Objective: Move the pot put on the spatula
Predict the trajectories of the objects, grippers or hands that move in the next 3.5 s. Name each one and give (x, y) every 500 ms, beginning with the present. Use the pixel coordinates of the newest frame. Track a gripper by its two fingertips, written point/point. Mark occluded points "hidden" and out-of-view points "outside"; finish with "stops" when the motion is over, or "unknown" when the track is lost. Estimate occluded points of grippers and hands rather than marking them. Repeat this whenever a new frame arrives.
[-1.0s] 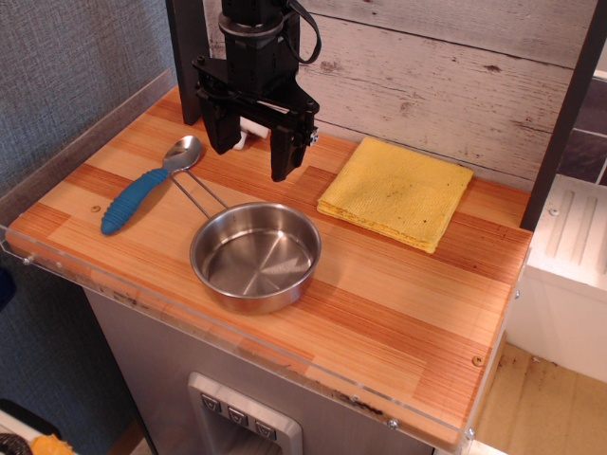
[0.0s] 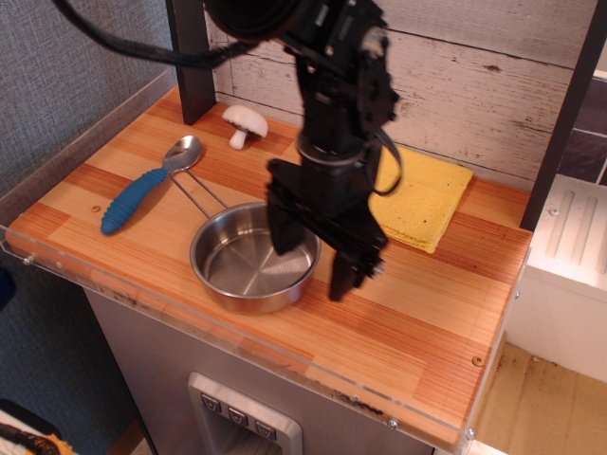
small steel pot with wire handle: (255, 255) (257, 261) (268, 263) (295, 243) (345, 193) (401, 170) (405, 172) (406, 172)
white toy mushroom: (245, 124) (249, 131) (252, 134) (248, 128) (254, 136) stops
black robot gripper: (283, 252)/(336, 300) (295, 279)/(340, 318) (304, 290)/(333, 313) (330, 284)/(343, 295) (400, 218)/(419, 224) (449, 189)/(468, 194) (446, 196)/(470, 203) (417, 182)/(473, 190)

